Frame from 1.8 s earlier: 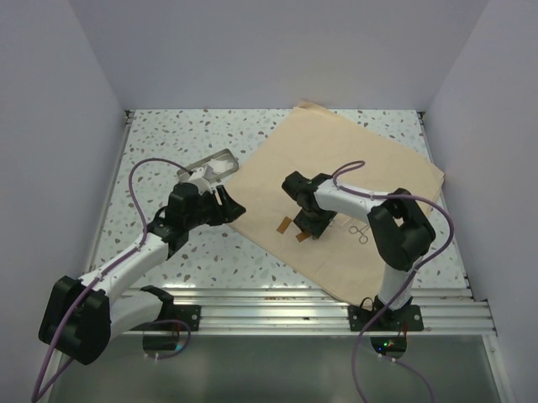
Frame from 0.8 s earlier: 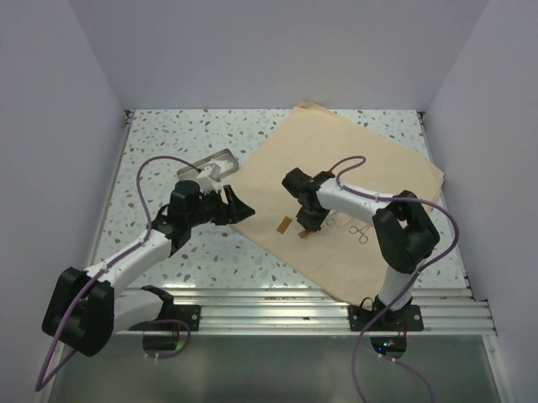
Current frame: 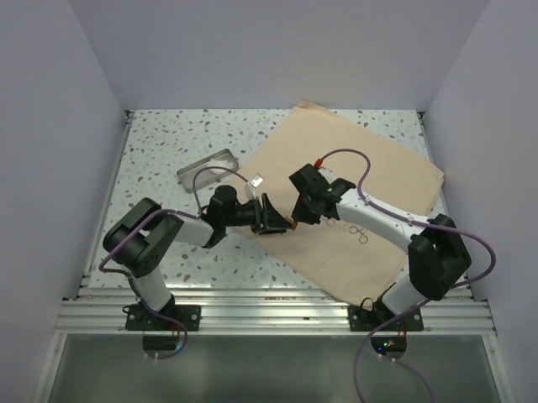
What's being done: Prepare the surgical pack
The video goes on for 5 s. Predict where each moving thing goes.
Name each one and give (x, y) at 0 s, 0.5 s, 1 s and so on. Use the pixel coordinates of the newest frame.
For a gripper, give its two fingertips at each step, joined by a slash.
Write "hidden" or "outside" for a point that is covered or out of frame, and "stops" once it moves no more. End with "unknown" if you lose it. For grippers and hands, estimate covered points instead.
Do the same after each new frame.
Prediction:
brown strip: (292, 222) (285, 216) (247, 194) (212, 172) (207, 171) (204, 170) stops
robot's left gripper: (286, 229)/(292, 225) (293, 222)/(295, 220) (277, 210)/(277, 210) (213, 176)/(213, 176) (208, 175)/(208, 175) (204, 174)/(205, 173) (193, 178)/(202, 168) (202, 190)/(212, 184) (211, 204)/(222, 198) stops
robot's right gripper: (295, 217)/(299, 218) (293, 214)/(297, 216) (304, 204)/(319, 209) (309, 202)/(324, 206) (304, 204)/(320, 208) (302, 207)/(317, 211) (296, 206)/(310, 210) (282, 217)/(295, 222) (279, 218)/(291, 223) (281, 221)/(290, 225) (284, 222)/(289, 225)

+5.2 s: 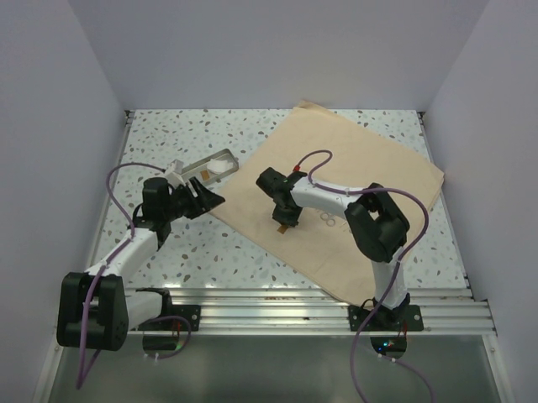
brown strip: (285, 226) (287, 216) (287, 213) (288, 212) (288, 212) (288, 212) (288, 212) (274, 198) (235, 178) (202, 171) (208, 179)
robot's left gripper: (213, 204)/(224, 199) (248, 215)/(257, 213) (278, 219)/(282, 218) (283, 214)/(288, 213) (276, 211)/(284, 211) (280, 210)/(288, 213) (286, 215)/(291, 217) (285, 211)/(285, 211) (217, 170)/(217, 170) (205, 174)/(205, 174) (204, 183)/(210, 174)
robot's right gripper: (284, 222)/(289, 224) (286, 211)/(291, 212) (286, 208)/(291, 209) (286, 206)/(292, 207) (287, 208)/(292, 209) (287, 208)/(292, 209) (286, 208)/(291, 209) (293, 200)/(307, 204) (319, 191)/(333, 194) (327, 192)/(341, 195) (342, 194)/(356, 199)

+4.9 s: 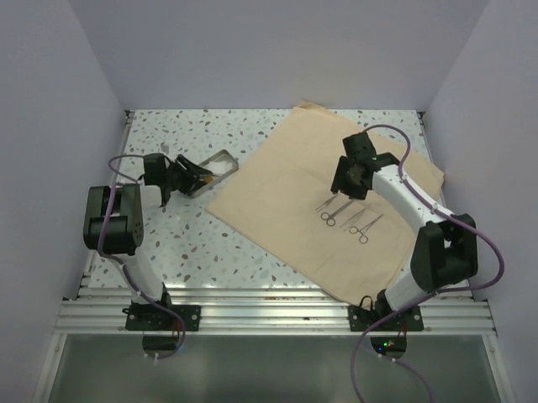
long steel tweezers: (355, 217) (355, 217) (355, 217) (355, 218) (354, 218) (327, 210) (314, 215) (299, 206) (263, 177) hidden hidden
robot's left gripper: (205, 182)/(210, 172) (218, 172)/(226, 165) (249, 188)/(258, 184) (269, 200)/(281, 198) (279, 201)/(292, 201) (299, 197)/(310, 200) (306, 203)/(315, 205) (313, 204)/(315, 204) (261, 164)/(263, 165) (216, 165)/(217, 167) (213, 162)/(214, 163)
robot's right gripper: (336, 192)/(350, 196) (374, 218)/(382, 222) (370, 212)/(379, 218) (364, 203)/(373, 209) (367, 204)/(367, 204) (330, 193)/(330, 193) (316, 193)/(316, 193) (314, 191)/(314, 191) (327, 183)/(342, 186) (326, 207)/(341, 209) (324, 208)/(339, 211)

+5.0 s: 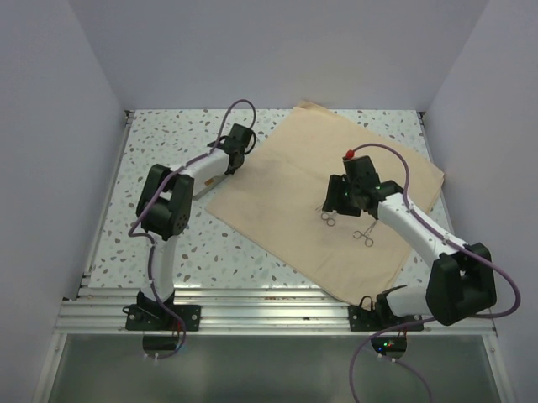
short steel tweezers: (327, 202) (327, 202) (327, 202) (327, 202) (328, 203) (322, 199) (312, 203) (305, 198) (282, 187) hidden (208, 175)
robot's left gripper: (213, 162)/(214, 163) (209, 161)/(218, 168) (217, 149)/(235, 151) (233, 169)/(249, 170) (236, 171)/(252, 172) (273, 176)/(284, 179) (307, 198)/(317, 202) (314, 194)/(316, 195) (250, 174)/(252, 175) (205, 169)/(206, 170) (206, 170)/(210, 174)
robot's right gripper: (324, 208)/(339, 211) (323, 208)/(335, 211) (328, 190)/(338, 194) (331, 193)/(338, 196) (335, 198)/(335, 198) (323, 185)/(323, 185) (314, 187)/(314, 187) (313, 186)/(314, 186) (323, 182)/(331, 185) (323, 193)/(331, 195) (322, 195)/(331, 197)

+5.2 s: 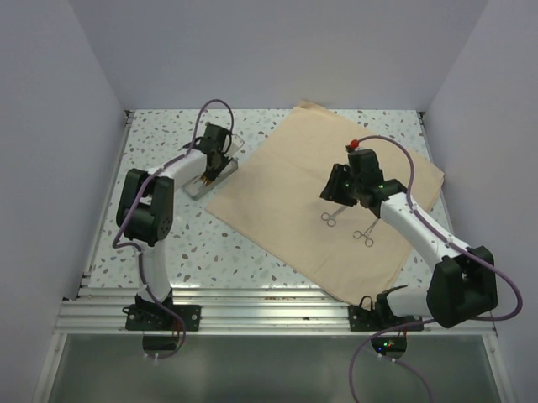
steel scissors: (336, 212) (336, 212) (337, 213) (337, 213) (334, 209) (324, 199) (318, 199) (312, 201) (301, 199) (213, 172) (212, 173)
robot's left gripper: (204, 169)/(210, 175) (203, 148)/(222, 152) (243, 180)/(260, 185) (244, 178)/(261, 183) (248, 179)/(265, 185) (285, 189)/(297, 194) (310, 202)/(320, 205) (320, 201)/(321, 201) (278, 187)/(278, 187) (217, 167)/(217, 167) (211, 162)/(211, 162)
robot's right gripper: (322, 195)/(331, 197) (336, 206)/(344, 210) (339, 201)/(348, 205) (340, 206)/(347, 209) (342, 204)/(344, 205) (326, 190)/(328, 191) (320, 189)/(321, 190) (318, 193)/(320, 193) (330, 186)/(340, 189) (330, 195)/(341, 198) (328, 203)/(339, 205)

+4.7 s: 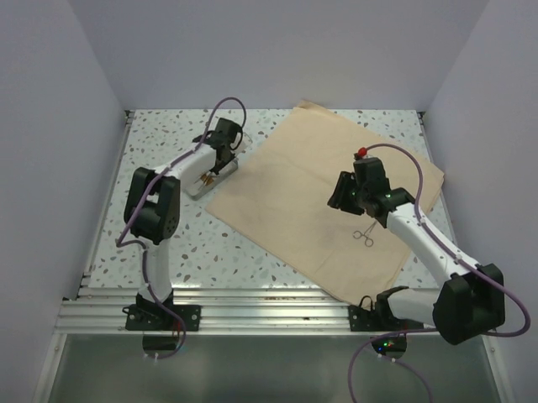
ring-handled steel forceps: (367, 231) (367, 231) (367, 231) (367, 231) (367, 231) (367, 231) (361, 225) (330, 209) (324, 205) hidden hidden
robot's left gripper: (208, 165)/(208, 165) (211, 168)/(211, 168) (208, 166)/(215, 174) (220, 155)/(234, 162) (264, 185)/(277, 192) (269, 188)/(281, 195) (275, 188)/(287, 195) (306, 197)/(316, 202) (324, 199)/(330, 202) (292, 187)/(292, 187) (217, 163)/(217, 163)
robot's right gripper: (329, 202)/(339, 205) (328, 203)/(339, 205) (329, 205)/(339, 208) (362, 209)/(371, 213) (373, 219)/(382, 224) (370, 221)/(377, 224) (371, 212)/(372, 212) (334, 195)/(334, 195) (329, 190)/(329, 190) (336, 191)/(343, 194) (337, 198)/(345, 200)

